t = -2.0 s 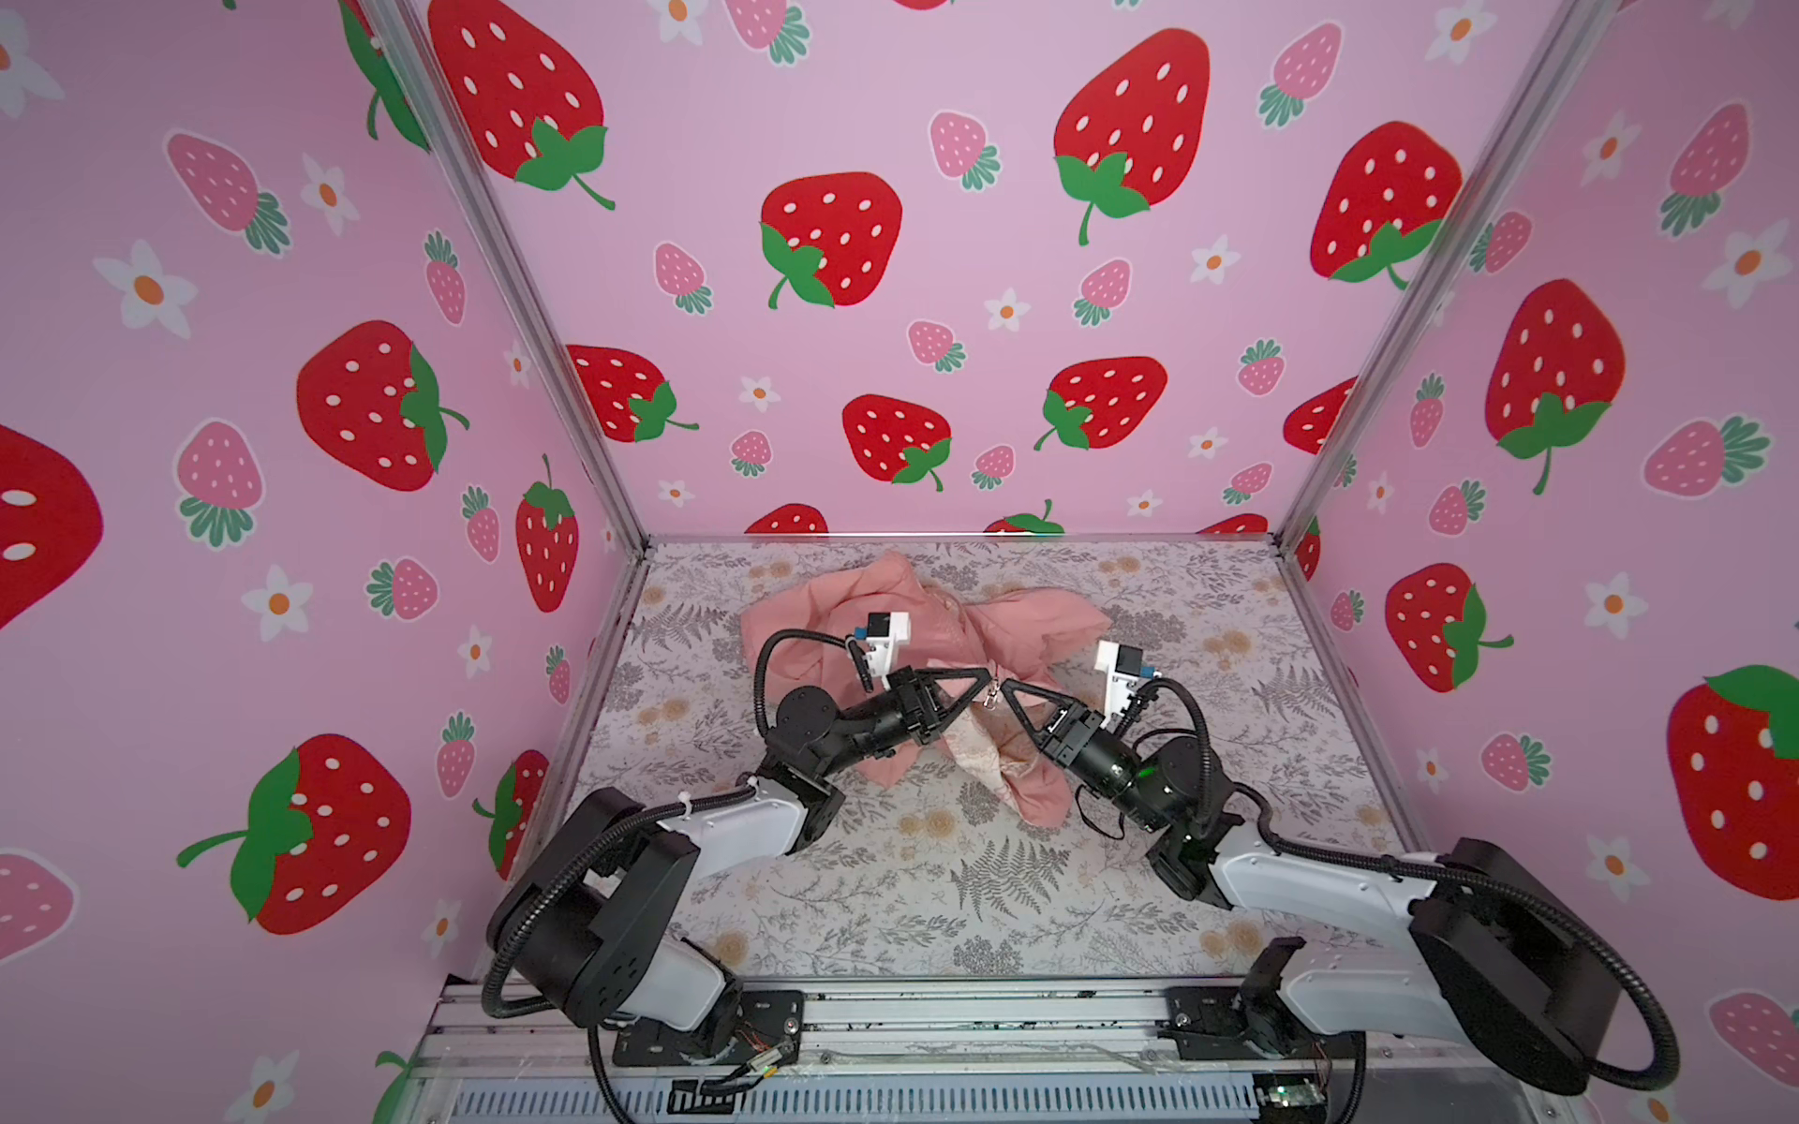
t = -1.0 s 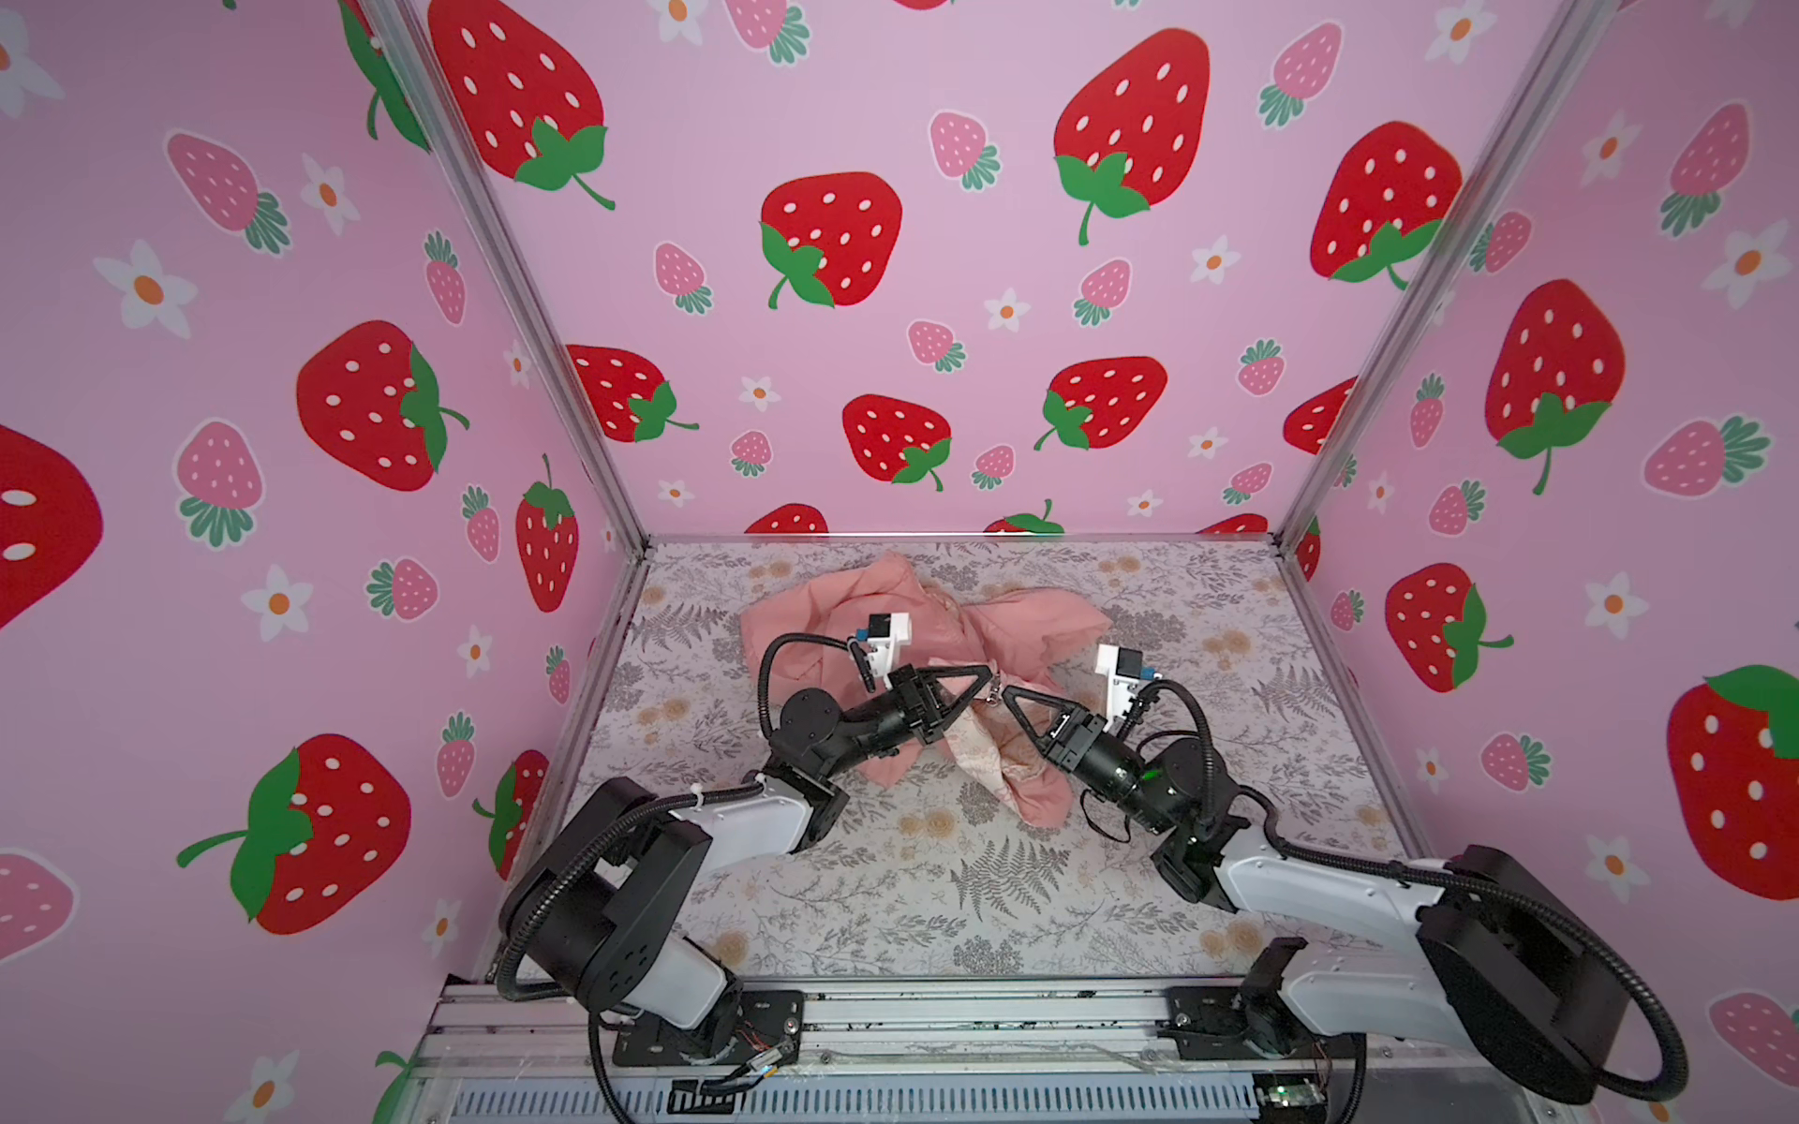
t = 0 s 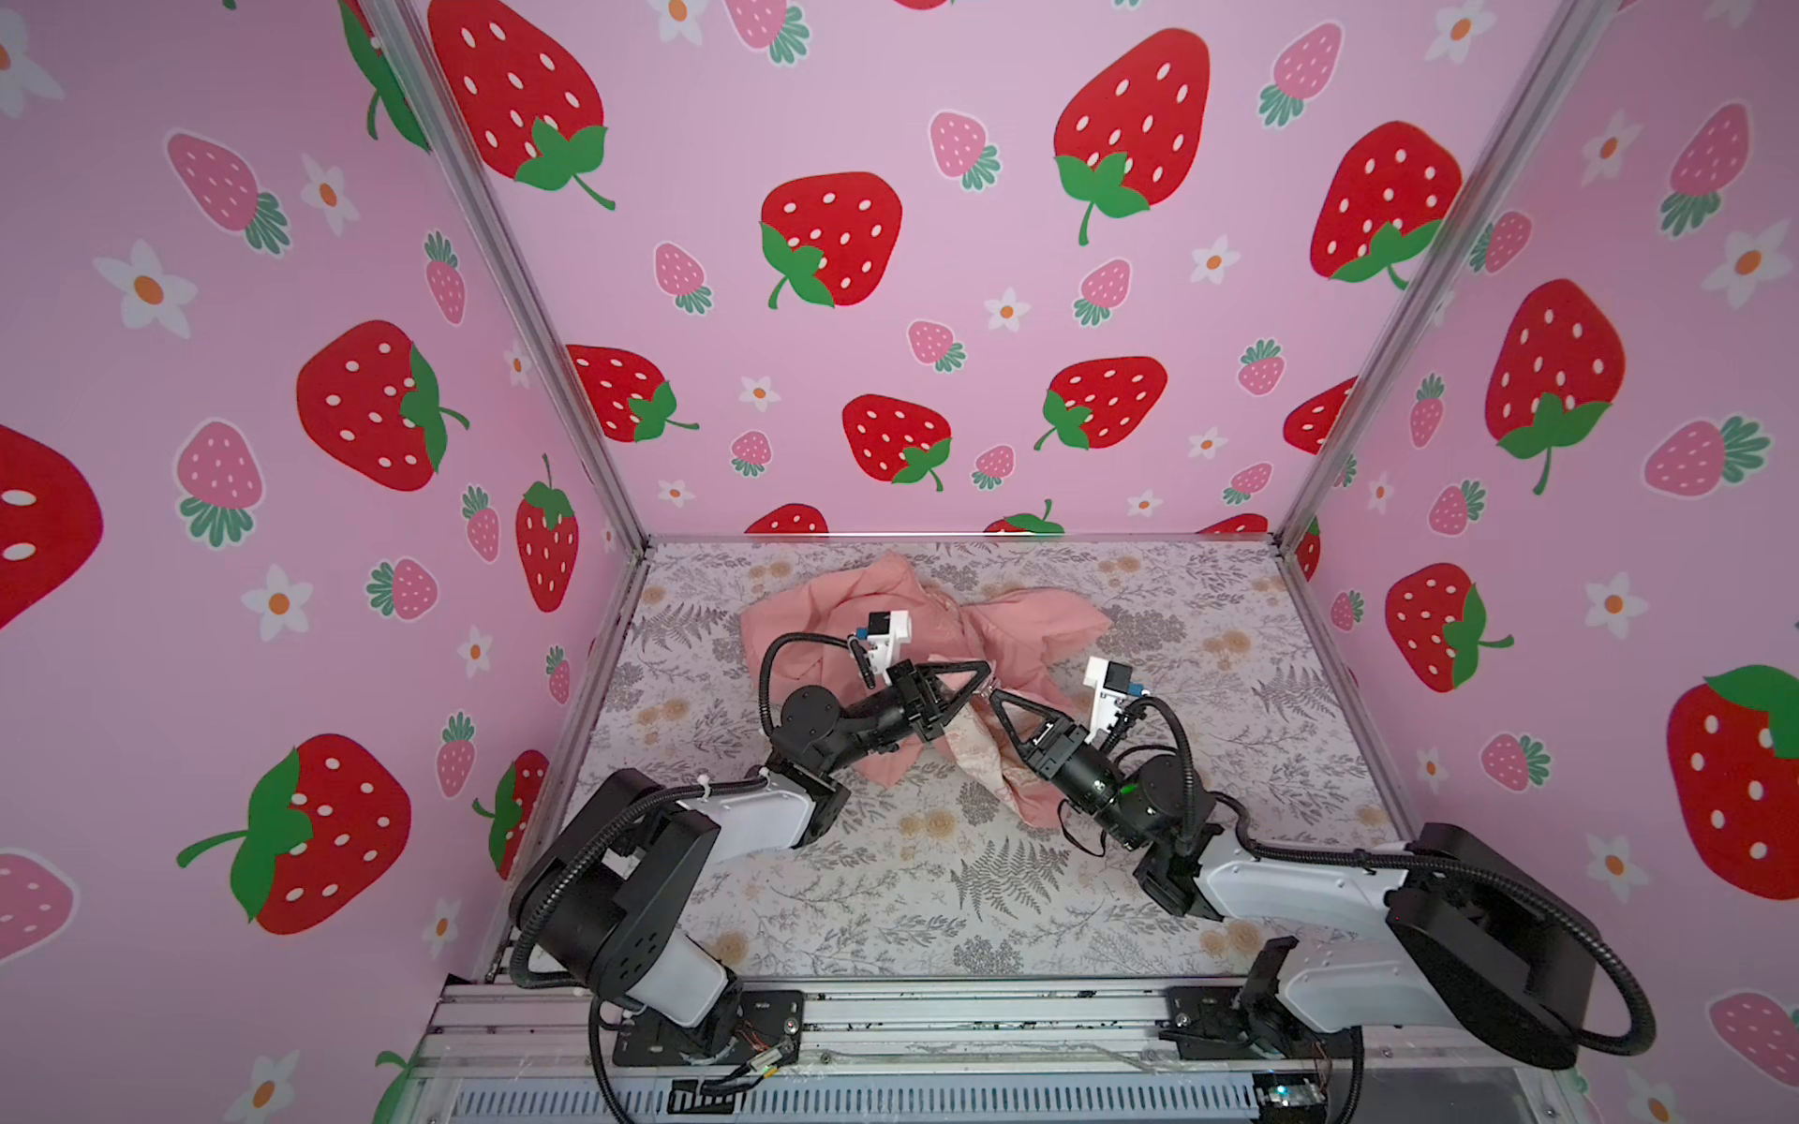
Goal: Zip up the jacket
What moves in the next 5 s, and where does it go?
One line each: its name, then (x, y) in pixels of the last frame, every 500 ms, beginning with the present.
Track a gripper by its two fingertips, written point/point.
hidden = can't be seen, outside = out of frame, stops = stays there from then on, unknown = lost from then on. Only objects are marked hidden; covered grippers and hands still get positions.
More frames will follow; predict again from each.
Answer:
right gripper: (992, 691)/(989, 697) (992, 686)/(989, 691) (984, 687)/(981, 693) (974, 689)/(971, 695) (964, 691)/(961, 697) (957, 698)/(954, 704) (965, 713)/(962, 719) (967, 741)/(966, 747) (978, 728)/(973, 750) (978, 705)/(978, 742) (981, 697)/(975, 722)

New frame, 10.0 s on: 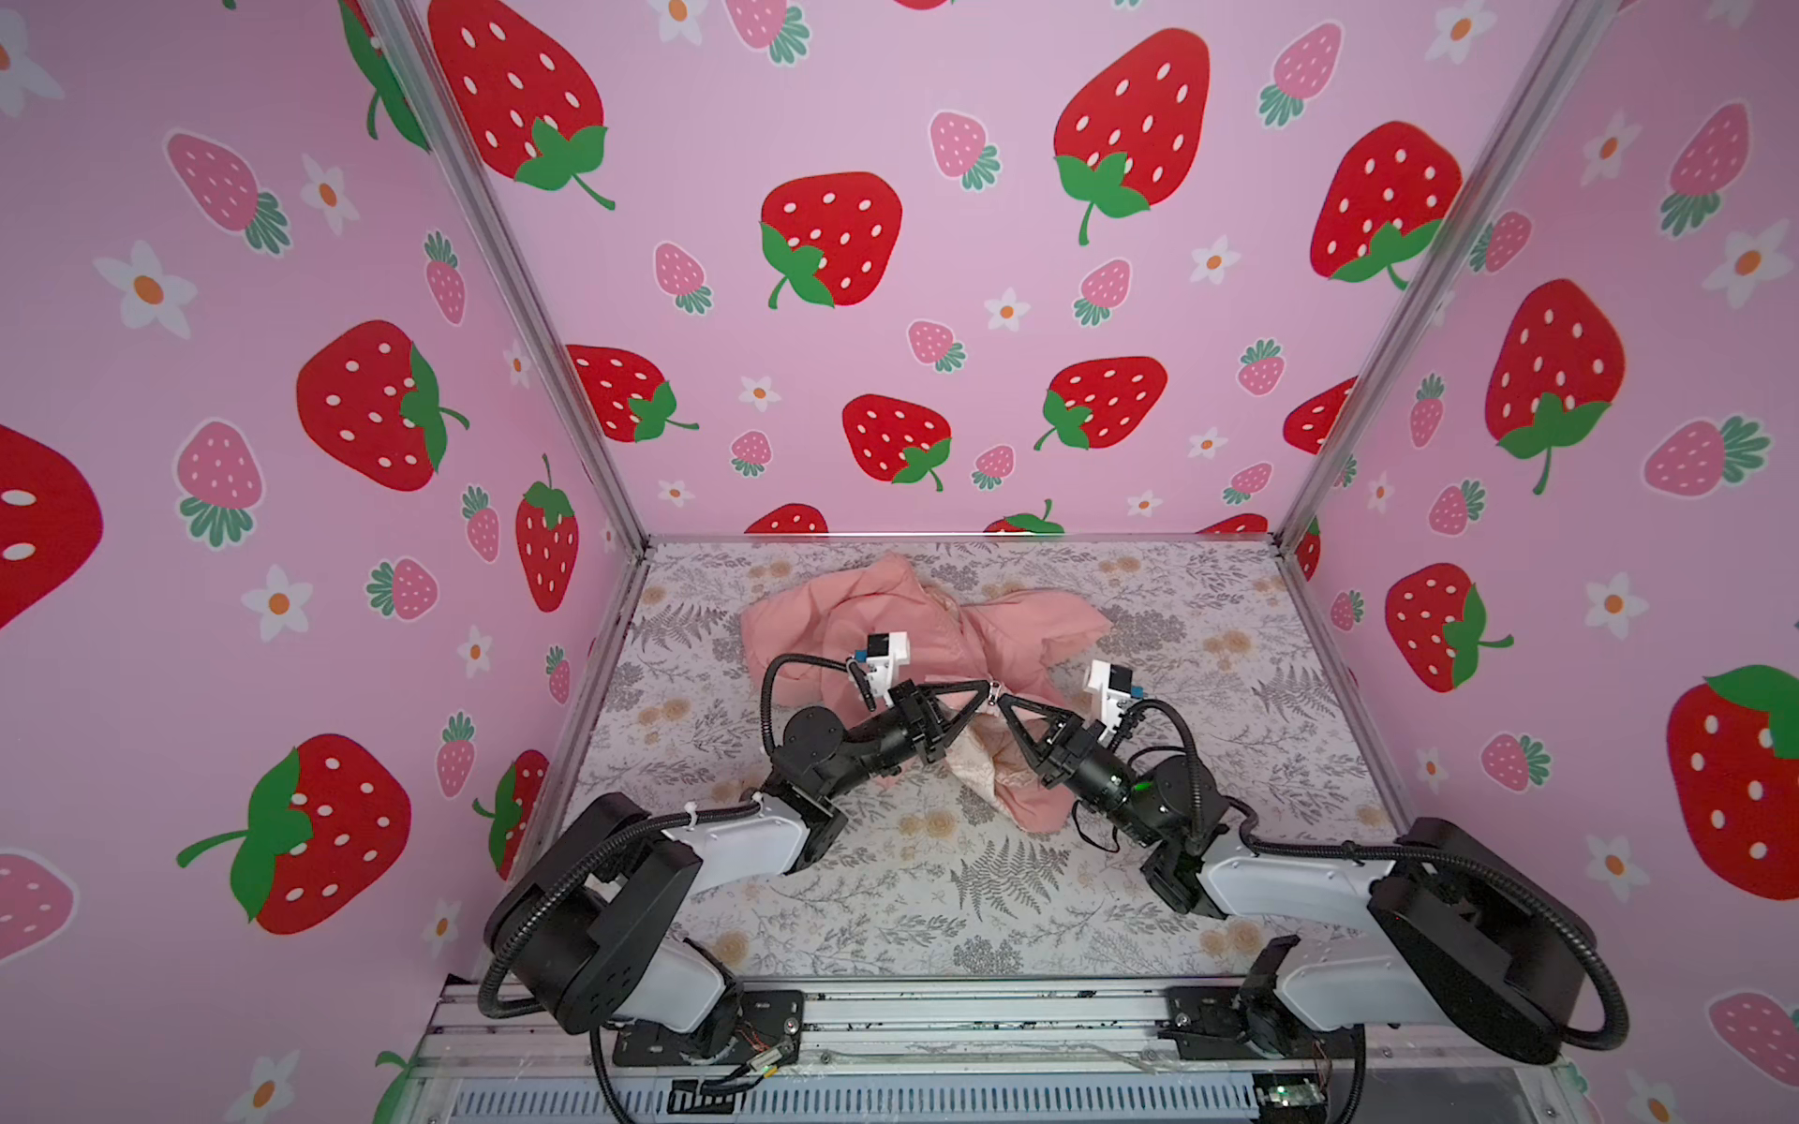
left gripper: (989, 683)/(989, 688) (995, 683)/(995, 688) (997, 688)/(997, 694) (990, 683)/(990, 691) (979, 668)/(980, 675) (968, 653)/(970, 659) (959, 643)/(962, 649) (962, 658)/(963, 665) (966, 667)/(966, 675) stops
right gripper: (1001, 691)/(1001, 702) (1006, 697)/(1003, 705) (1005, 705)/(1002, 711) (995, 702)/(993, 708) (983, 688)/(980, 694) (971, 674)/(968, 680) (962, 666)/(959, 672) (963, 680)/(960, 688) (967, 689)/(965, 697) (975, 691)/(973, 697) (978, 705)/(975, 711)

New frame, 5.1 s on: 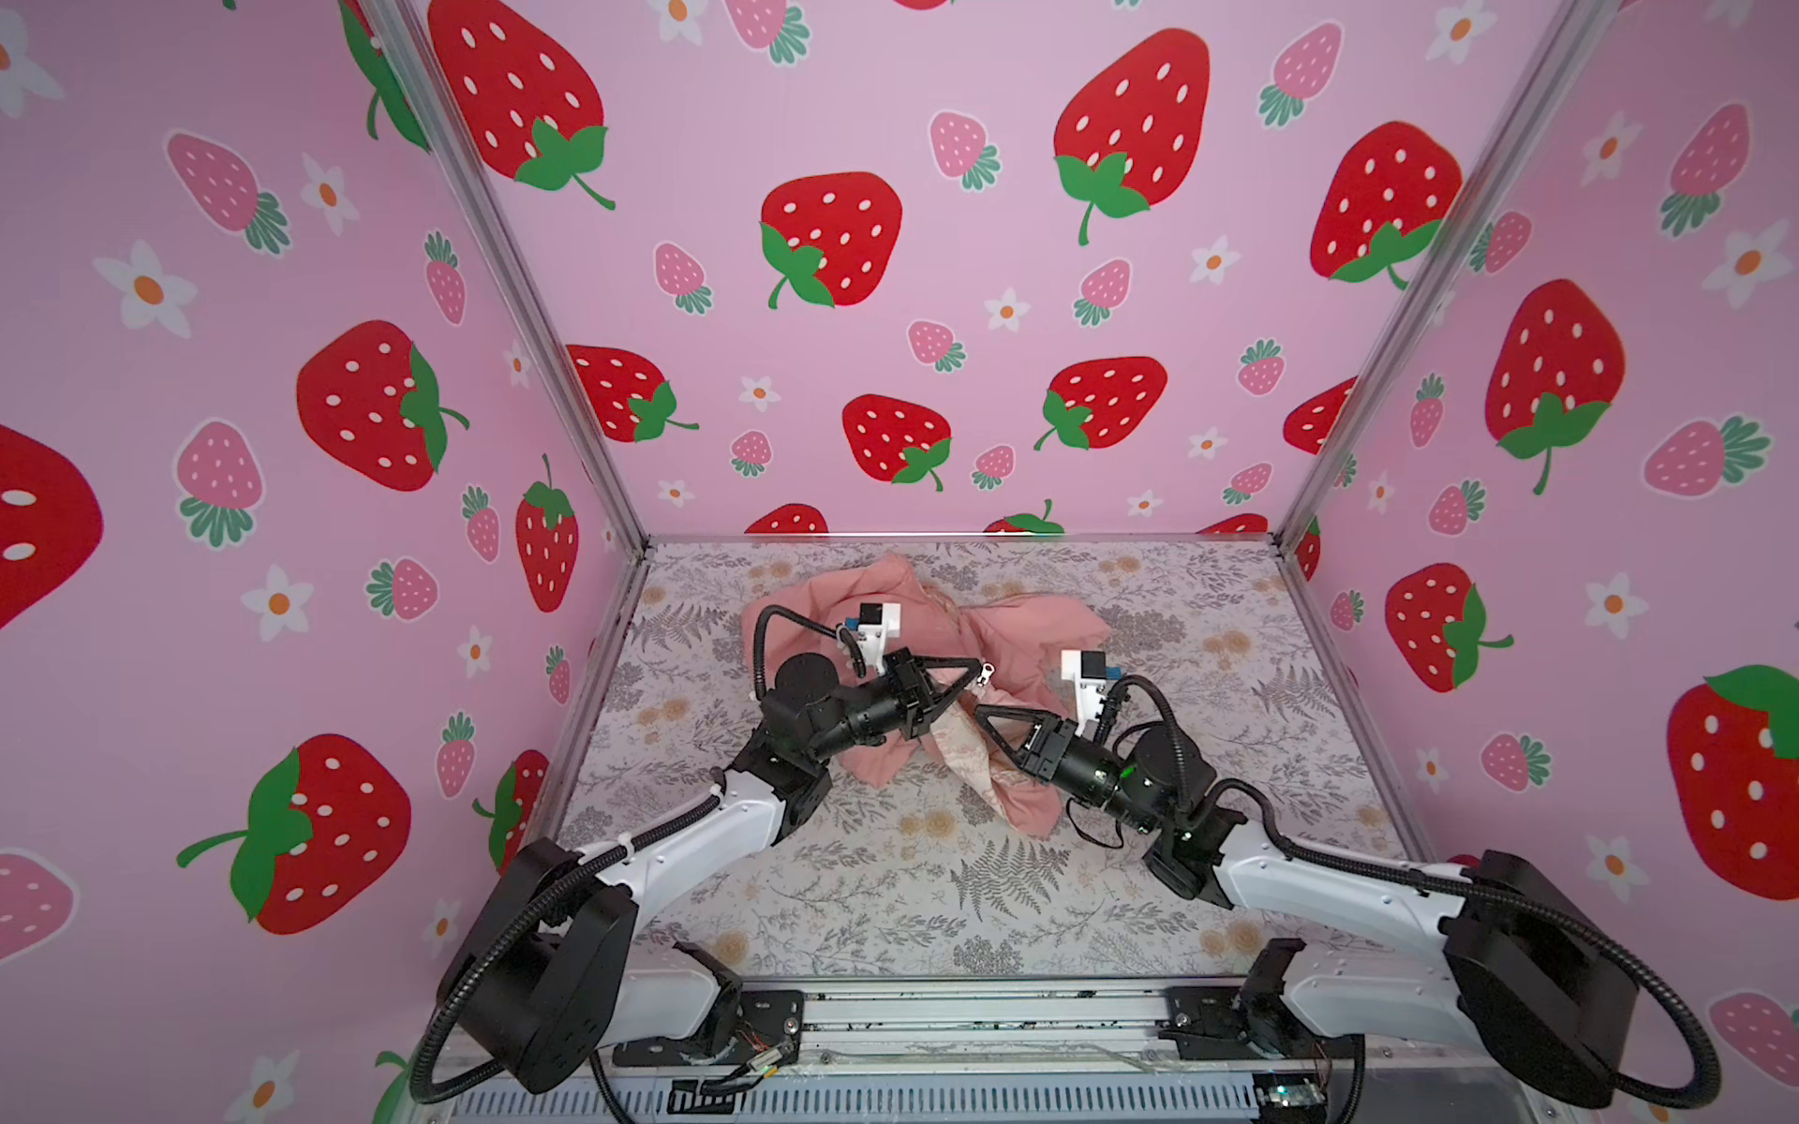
left gripper: (981, 660)/(981, 669) (979, 652)/(981, 661) (983, 649)/(983, 657) (987, 649)/(989, 655) (989, 652)/(989, 660) (989, 652)/(989, 658) (986, 652)/(988, 658) (978, 645)/(979, 651) (962, 627)/(965, 632) (947, 610)/(950, 615) (939, 624)/(942, 632)
right gripper: (978, 708)/(975, 714) (983, 711)/(978, 725) (997, 696)/(987, 717) (1001, 680)/(989, 697) (1001, 672)/(995, 694) (998, 674)/(995, 686) (992, 675)/(990, 683) (981, 672)/(978, 677) (965, 657)/(961, 662) (950, 646)/(944, 652) (944, 660)/(939, 666)

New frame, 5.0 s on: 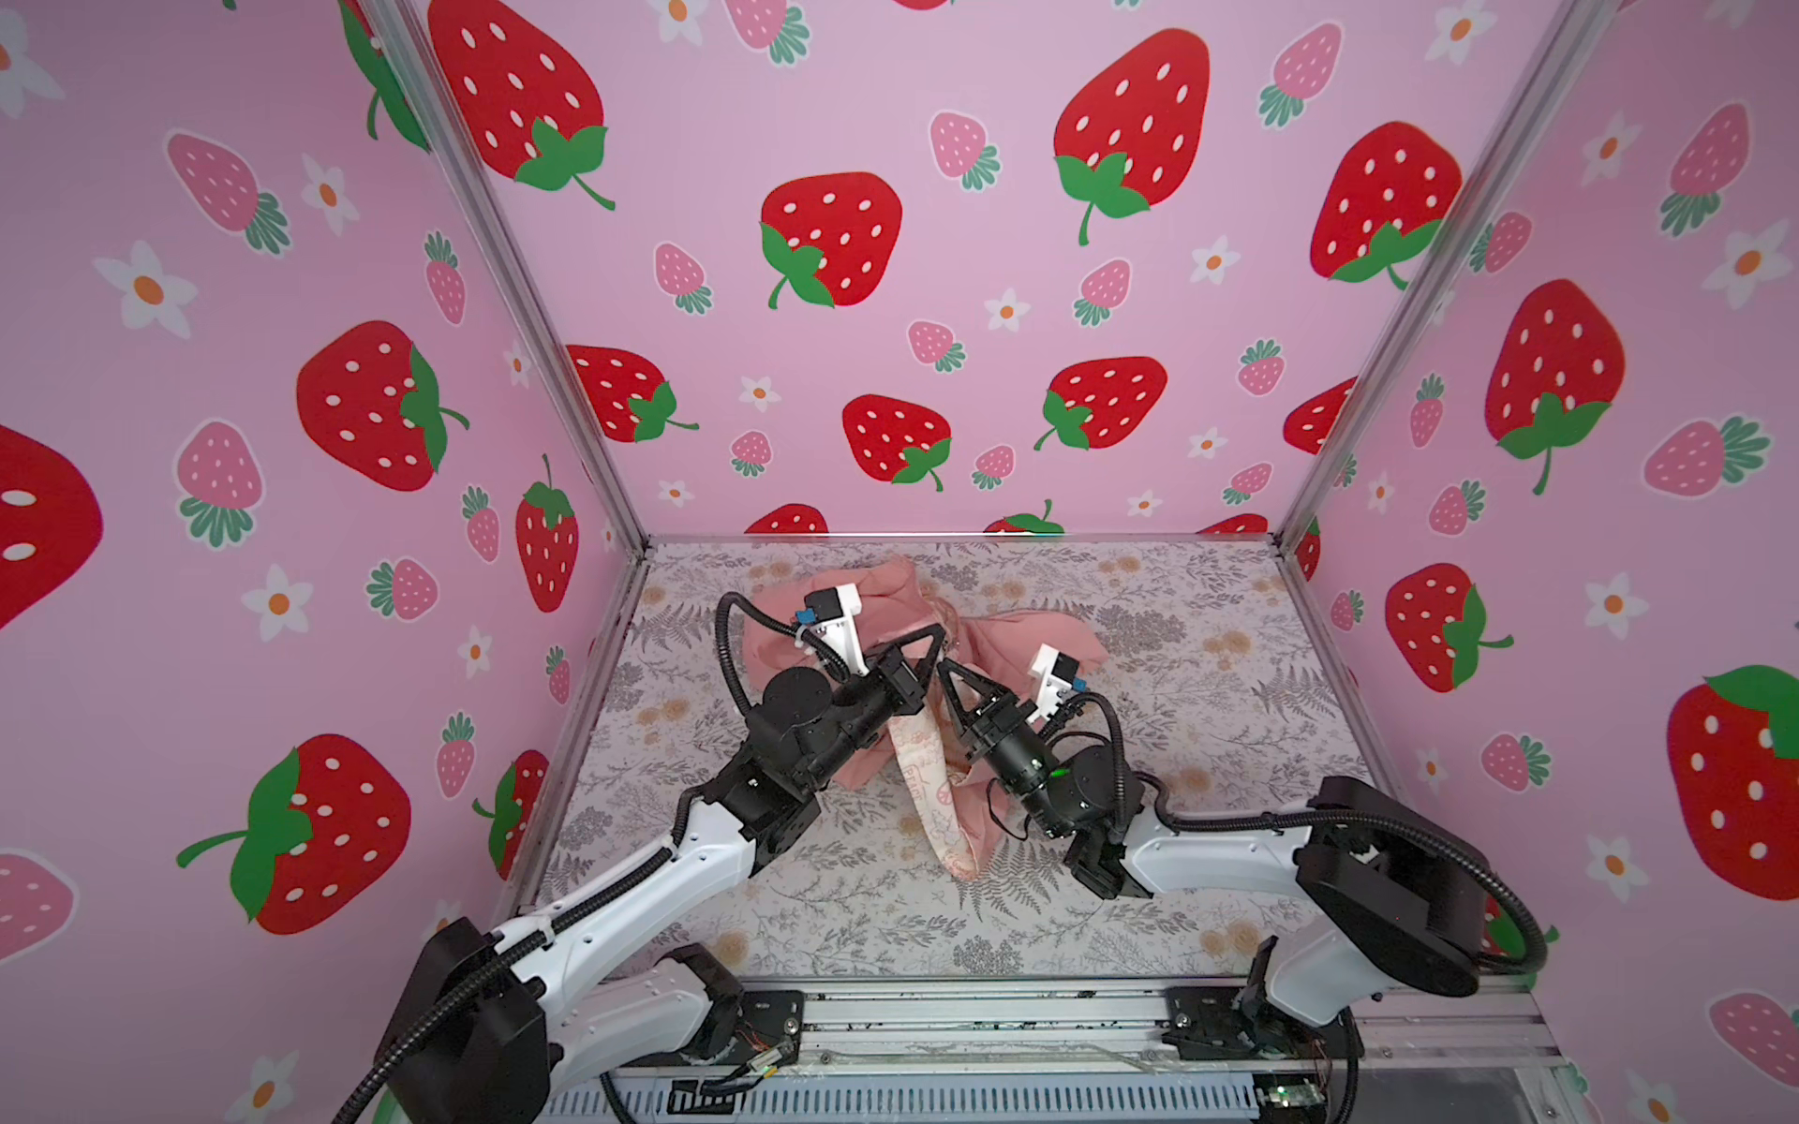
left gripper: (939, 624)/(942, 632) (944, 646)/(947, 655) (951, 668)/(952, 677) (954, 690)/(954, 698) (956, 695)/(956, 704) (959, 696)/(959, 704) (961, 694)/(961, 702) (960, 697)/(960, 706) (955, 707)/(955, 715) (950, 717)/(950, 725) (961, 739)/(961, 747)
right gripper: (944, 660)/(939, 666) (950, 683)/(944, 688) (945, 708)/(941, 715) (937, 740)/(936, 749) (951, 726)/(949, 735) (965, 704)/(963, 713) stops

